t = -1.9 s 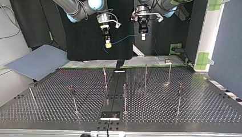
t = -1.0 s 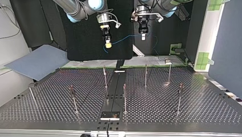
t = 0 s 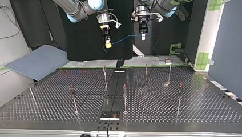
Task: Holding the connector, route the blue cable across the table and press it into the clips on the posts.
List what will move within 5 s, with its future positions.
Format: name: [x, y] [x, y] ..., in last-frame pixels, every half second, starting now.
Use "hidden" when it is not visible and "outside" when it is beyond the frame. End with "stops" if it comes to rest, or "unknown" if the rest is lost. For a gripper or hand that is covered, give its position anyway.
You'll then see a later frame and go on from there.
blue cable: [136, 36] [136, 36] [136, 36] [137, 36] [137, 35] [138, 37] [143, 42] [149, 43] [153, 43] [156, 44] [157, 49]
robot's left gripper: [143, 39] [143, 39] [143, 39] [143, 39] [143, 39] [145, 39] [154, 48] [161, 51] [166, 51] [173, 51] [178, 57]
robot's right gripper: [109, 45] [109, 45] [109, 45] [110, 43] [108, 40] [109, 43] [114, 51] [125, 54] [129, 58] [133, 62] [138, 68]

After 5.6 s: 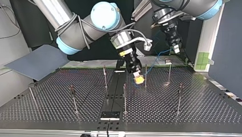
blue cable: [158, 56] [158, 65] [158, 67] [163, 65] [165, 66] [165, 66] [164, 67] [164, 68] [168, 69] [174, 70] [177, 74]
robot's left gripper: [177, 51] [170, 55] [173, 64] [181, 68] [182, 72] [177, 70] [169, 71] [166, 71] [178, 69] [193, 78] [201, 86]
robot's right gripper: [140, 78] [143, 86] [142, 83] [145, 79] [149, 76] [150, 76] [150, 76] [150, 75] [150, 76] [151, 75] [150, 81]

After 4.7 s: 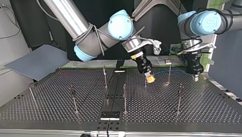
blue cable: [176, 70] [178, 76] [178, 80] [178, 84] [179, 88] [178, 87] [178, 85] stops
robot's left gripper: [197, 80] [197, 88] [194, 93] [195, 99] [202, 102] [201, 100] [201, 93] [195, 82] [178, 75] [167, 77] [168, 84]
robot's right gripper: [150, 76] [151, 84] [147, 86] [142, 90] [138, 93] [138, 94] [139, 94] stops

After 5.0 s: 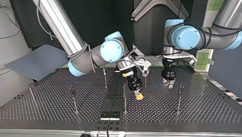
blue cable: [177, 84] [177, 84] [177, 83] [176, 77] [172, 72] [169, 69] [168, 69] [168, 69] [167, 70] stops
robot's left gripper: [168, 84] [168, 89] [172, 88] [168, 78] [164, 68] [158, 64] [156, 64] [155, 67] [156, 69] [154, 68] [154, 70]
robot's right gripper: [140, 93] [140, 93] [140, 92] [138, 83] [133, 74] [130, 68] [131, 63] [129, 65] [128, 68] [128, 67] [125, 68]

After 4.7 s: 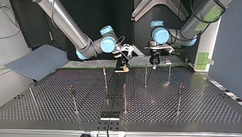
blue cable: [166, 70] [165, 71] [164, 73] [164, 71] [163, 70] [162, 69] stops
robot's left gripper: [154, 68] [153, 73] [157, 79] [159, 76] [155, 67] [149, 63] [135, 62] [133, 68] [134, 66] [134, 66] [136, 73]
robot's right gripper: [127, 67] [124, 69] [120, 71] [120, 71] [118, 72] [118, 71] [116, 72] stops

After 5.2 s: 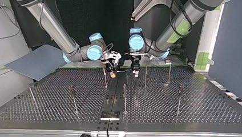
blue cable: [160, 70] [160, 70] [159, 71] [157, 73] [153, 76] [150, 79] [149, 81] [150, 83] [148, 88] [144, 93] [144, 94]
robot's left gripper: [135, 74] [137, 74] [138, 75] [139, 76] [136, 82] [137, 87] [132, 90] [136, 92] [138, 97] [137, 101] [140, 101]
robot's right gripper: [114, 73] [114, 74] [112, 78] [108, 80] [102, 83] [96, 85] [100, 83] [101, 83] [97, 85] [90, 91] [90, 91]

